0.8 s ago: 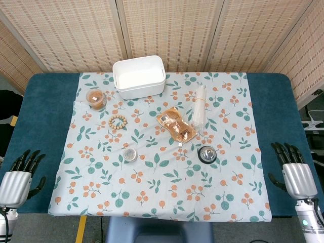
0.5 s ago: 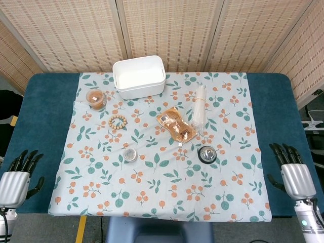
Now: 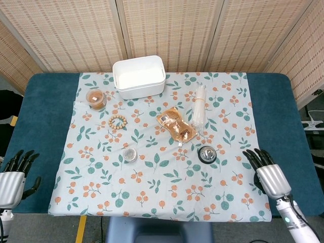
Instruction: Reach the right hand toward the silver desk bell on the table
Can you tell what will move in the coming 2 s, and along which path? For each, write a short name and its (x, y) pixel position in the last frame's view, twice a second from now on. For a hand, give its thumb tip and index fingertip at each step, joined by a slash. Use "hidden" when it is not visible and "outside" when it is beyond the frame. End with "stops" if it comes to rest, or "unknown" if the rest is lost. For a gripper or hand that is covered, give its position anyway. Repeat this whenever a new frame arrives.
right robot hand: (255, 176)/(243, 151) (231, 164)/(220, 143) (214, 158)/(203, 140) (212, 157)/(201, 139) (216, 155)/(205, 136)

